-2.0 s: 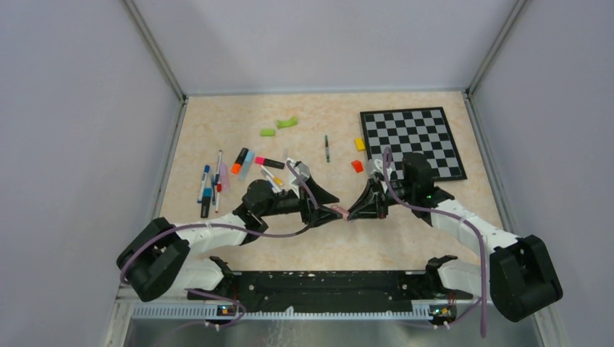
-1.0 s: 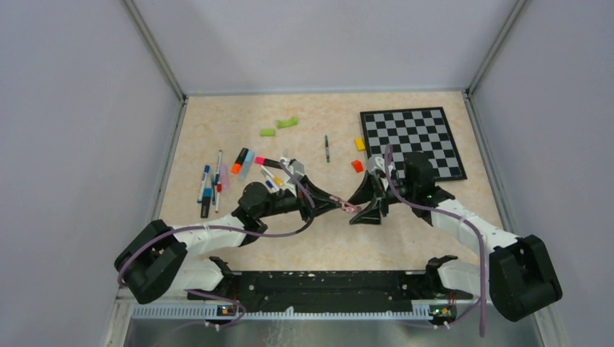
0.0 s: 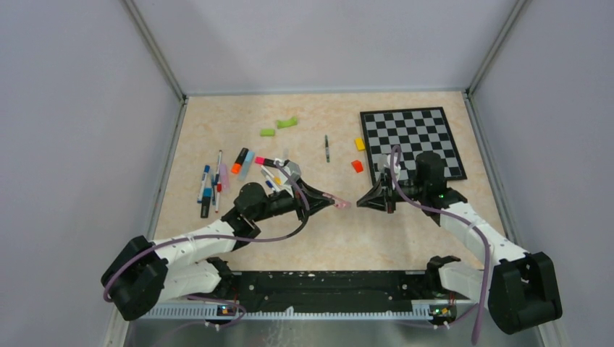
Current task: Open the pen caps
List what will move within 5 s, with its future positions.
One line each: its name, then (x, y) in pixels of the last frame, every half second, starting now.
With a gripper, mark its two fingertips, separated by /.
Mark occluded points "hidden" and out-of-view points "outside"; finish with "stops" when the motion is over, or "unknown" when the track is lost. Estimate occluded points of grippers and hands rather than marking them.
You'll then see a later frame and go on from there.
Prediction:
pink highlighter: (338, 201) (342, 203) (349, 210) (353, 216) (350, 215) (346, 209) (348, 206) (347, 204) (346, 203) (345, 183) (343, 148)
robot's left gripper: (334, 199)/(334, 199) (336, 199)/(336, 200) (343, 204)/(343, 204) (345, 207)/(346, 207) (343, 206)/(343, 206) (341, 203)/(342, 204) (346, 203)/(346, 204) (347, 202)/(347, 202) (343, 190)/(347, 203) (307, 168)/(325, 185) (278, 159)/(301, 175)
robot's right gripper: (357, 202)/(357, 202) (352, 210)/(352, 209) (349, 208)/(349, 205) (348, 208)/(348, 203) (350, 203)/(351, 192) (351, 209)/(350, 193) (348, 215)/(347, 200) (347, 211)/(347, 209) (347, 211)/(346, 210) (350, 197)/(350, 195) (343, 158)/(344, 157)

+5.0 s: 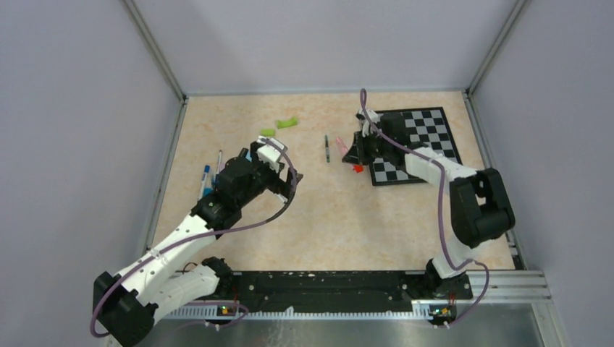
robot's left gripper: (279, 158)/(302, 174) (270, 162)/(293, 179) (270, 162)/(293, 179) (270, 163)/(293, 178) (281, 180)/(303, 181) (275, 189)/(297, 180) (269, 190)/(280, 184) (270, 190)/(273, 188) (272, 191)/(275, 190) (272, 192)/(273, 192) (267, 187)/(267, 187)
robot's right gripper: (344, 159)/(345, 159) (334, 147)/(336, 147) (331, 150)/(336, 150) (332, 150)/(339, 151) (353, 154)/(357, 148) (371, 185)/(375, 179) (378, 181)/(382, 175) (378, 181)/(382, 175) (380, 180)/(385, 174) (380, 181)/(384, 175) (379, 186)/(383, 180)

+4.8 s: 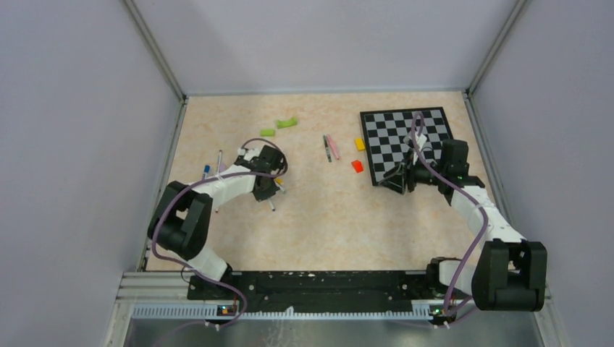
white marker with blue tip: (270, 198) (288, 188) (326, 181) (353, 176) (363, 173) (364, 174) (364, 177) (364, 180) stops
blue marker cap: hidden (285, 173) (324, 165) (351, 159) (360, 158) (361, 158) (360, 162) (360, 166) (360, 166) (360, 167) hidden
robot's left gripper: (268, 196)/(268, 196) (289, 184)/(289, 184) (327, 178)/(327, 178) (355, 172)/(355, 172) (365, 171)/(365, 171) (364, 169)/(366, 170) (340, 155)/(356, 171) (339, 158)/(352, 166) (352, 162)/(363, 168) (362, 165)/(369, 170) (367, 167)/(367, 167)
robot's right gripper: (379, 182)/(383, 175) (383, 181)/(385, 173) (379, 183)/(379, 174) (369, 186)/(366, 176) (361, 187)/(358, 180) (358, 183)/(357, 183) (358, 187)/(357, 187) (358, 191)/(358, 190) stops

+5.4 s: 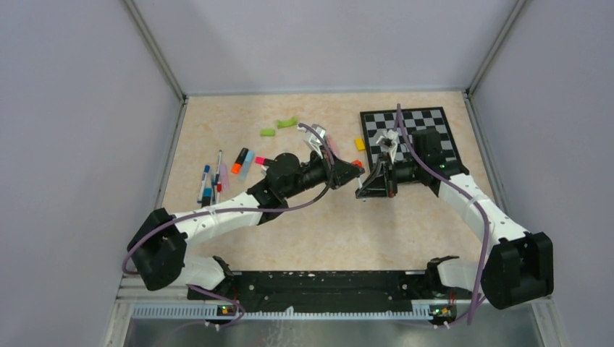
white marker with blue tip: (361, 186) (360, 198) (363, 200) (364, 200) (363, 183) (354, 143) (342, 142) (337, 146) stops
robot's left gripper: (362, 166)/(362, 166) (323, 108)/(323, 108) (303, 141)/(303, 141) (301, 159)/(301, 159) (300, 163)/(300, 163) (296, 168)/(296, 168) (292, 168)/(292, 168) (292, 170)/(292, 170) (302, 159)/(302, 159) (295, 155)/(295, 155) (291, 151)/(293, 151)
robot's right gripper: (356, 195)/(356, 194) (354, 206)/(354, 205) (358, 206)/(358, 205) (361, 205)/(361, 204) (361, 193)/(361, 193) (349, 145)/(350, 144) (344, 146)/(346, 145) (343, 148)/(346, 147) (362, 162)/(366, 158) (377, 185)/(381, 179) (377, 185)/(381, 179)

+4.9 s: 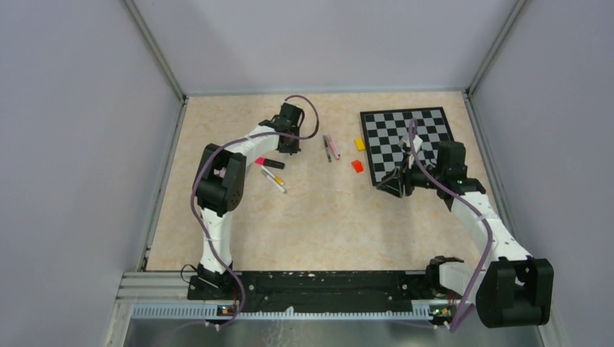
robot's left gripper: (291, 151)/(293, 151) (288, 150)/(294, 150) (287, 150)/(293, 151) (267, 155)/(284, 156) (257, 186)/(281, 182) (261, 187)/(284, 179) (264, 184)/(276, 180) (269, 182)/(276, 180) (268, 182)/(273, 180) (267, 184)/(271, 182) (263, 190)/(264, 190)

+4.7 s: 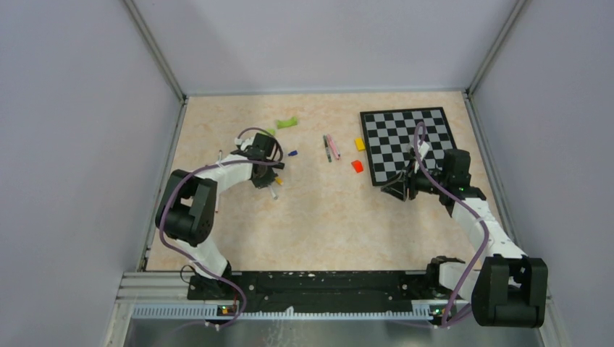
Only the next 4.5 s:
white marker with grey cap: (269, 185) (263, 188) (274, 188) (290, 188) (305, 187) (313, 188) (320, 187) (322, 187) (323, 192) (324, 197)
robot's left gripper: (267, 184)/(268, 184) (260, 190)/(260, 190) (273, 189)/(273, 188) (296, 184)/(296, 184) (307, 186)/(307, 186) (313, 185)/(313, 185) (321, 186)/(321, 186) (322, 185)/(322, 185) (321, 184)/(324, 183) (306, 177)/(316, 178)
robot's right gripper: (382, 187)/(386, 181) (382, 187)/(386, 181) (380, 188)/(384, 182) (353, 205)/(355, 199) (330, 191)/(333, 185) (326, 195)/(328, 187) (316, 198)/(320, 191) (318, 196)/(321, 193) (319, 196)/(319, 196) (321, 207)/(321, 206)

